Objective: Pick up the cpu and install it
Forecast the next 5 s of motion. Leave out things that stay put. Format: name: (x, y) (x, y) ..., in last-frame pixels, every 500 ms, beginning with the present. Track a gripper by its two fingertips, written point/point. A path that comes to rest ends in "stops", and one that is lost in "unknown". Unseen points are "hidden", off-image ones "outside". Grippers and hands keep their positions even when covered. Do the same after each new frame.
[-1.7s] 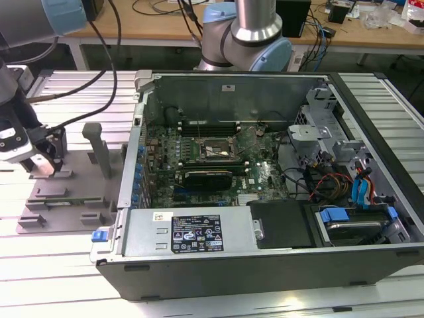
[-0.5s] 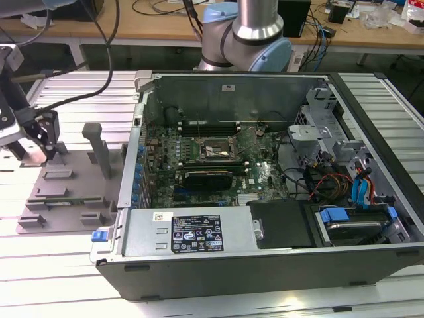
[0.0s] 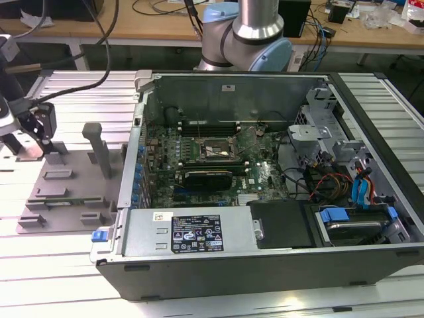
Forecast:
silver square CPU: (30, 152) (27, 147) (23, 143) (21, 138) (16, 131) (12, 125) (10, 121) (6, 117) (3, 111) (0, 104) (0, 98)
gripper: (52, 154)/(27, 155) (50, 149)/(24, 150) (47, 145)/(21, 146) (44, 140)/(17, 141) (40, 134)/(13, 135) (37, 129)/(9, 130) (35, 125)/(6, 126) (33, 121)/(4, 122) (29, 115)/outside (26, 110)/outside (22, 103)/outside

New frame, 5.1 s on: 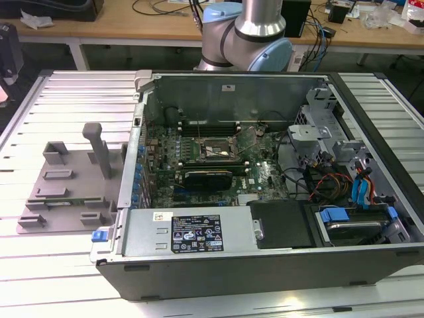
silver square CPU: (0, 97) (0, 92) hidden hidden hidden hidden hidden hidden (68, 74) (96, 75) (125, 75)
gripper: (21, 103)/outside (18, 98)/outside (15, 92)/outside (12, 87)/outside (9, 82)/outside (15, 81)/outside (42, 81)/(8, 82) (73, 81)/(40, 82) (97, 81)/(65, 82) (117, 81)/(85, 82) (147, 81)/(116, 82)

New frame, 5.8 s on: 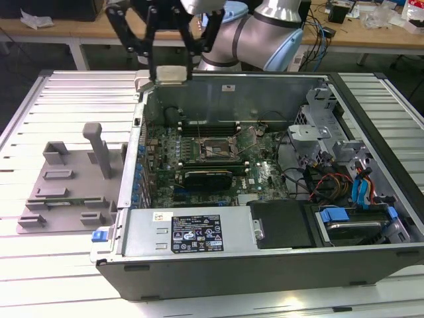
silver square CPU: (171, 76) (183, 82) (194, 89) (206, 95) (213, 100) (214, 103) (214, 106) (215, 111) (217, 116) (220, 120) (223, 123)
gripper: (185, 82)/(154, 82) (212, 84)/(183, 85) (222, 93)/(193, 93) (225, 100)/(198, 101) (226, 104)/(199, 105) (226, 107)/(200, 108) (226, 110)/(201, 110) (227, 115)/(202, 115) (228, 120)/(205, 120) (231, 123)/(208, 124) (233, 125)/(211, 125)

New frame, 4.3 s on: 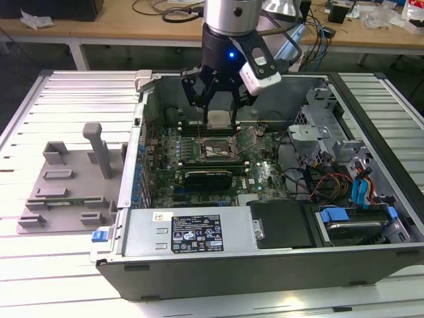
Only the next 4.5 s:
silver square CPU: (219, 119) (222, 122) (223, 125) (223, 127) stops
gripper: (230, 122)/(207, 122) (233, 125)/(210, 125) (233, 127)/(212, 127) (232, 129)/(211, 130) (232, 132)/(212, 133) (231, 134)/(211, 135) (231, 133)/(211, 134) (231, 132)/(211, 133) stops

